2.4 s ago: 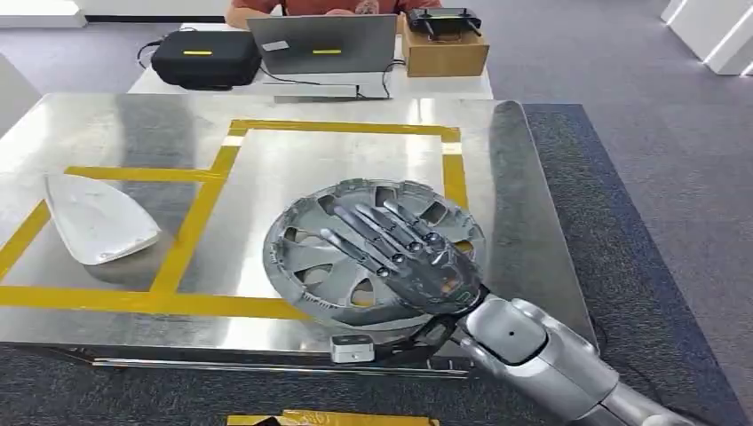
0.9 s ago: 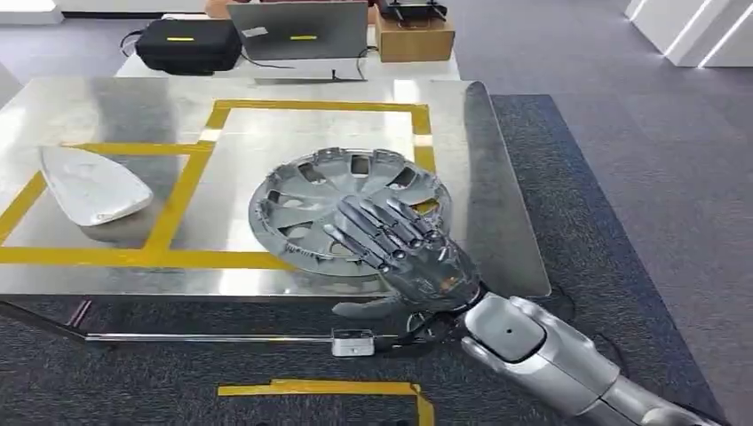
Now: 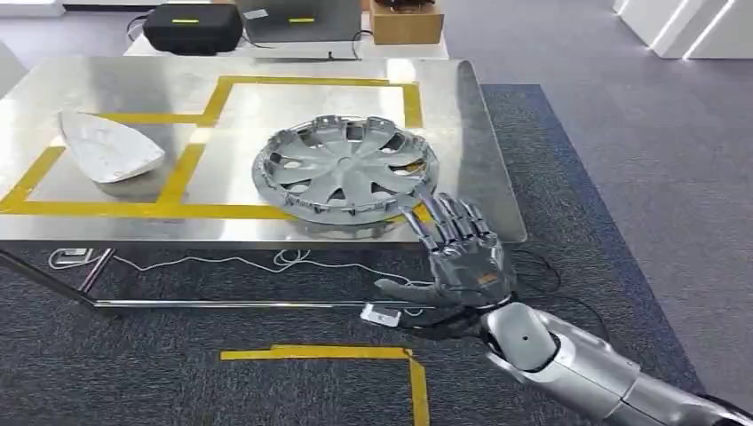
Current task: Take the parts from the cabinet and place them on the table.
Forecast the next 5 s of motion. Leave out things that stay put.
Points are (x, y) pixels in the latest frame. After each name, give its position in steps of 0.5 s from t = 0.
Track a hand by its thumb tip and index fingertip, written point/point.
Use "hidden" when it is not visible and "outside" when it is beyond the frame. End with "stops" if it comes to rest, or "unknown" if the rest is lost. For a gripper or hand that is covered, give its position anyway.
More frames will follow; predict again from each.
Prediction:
right robot hand: (376, 284)/(404, 209) (475, 339)/(508, 277) outside outside outside outside outside outside outside outside outside

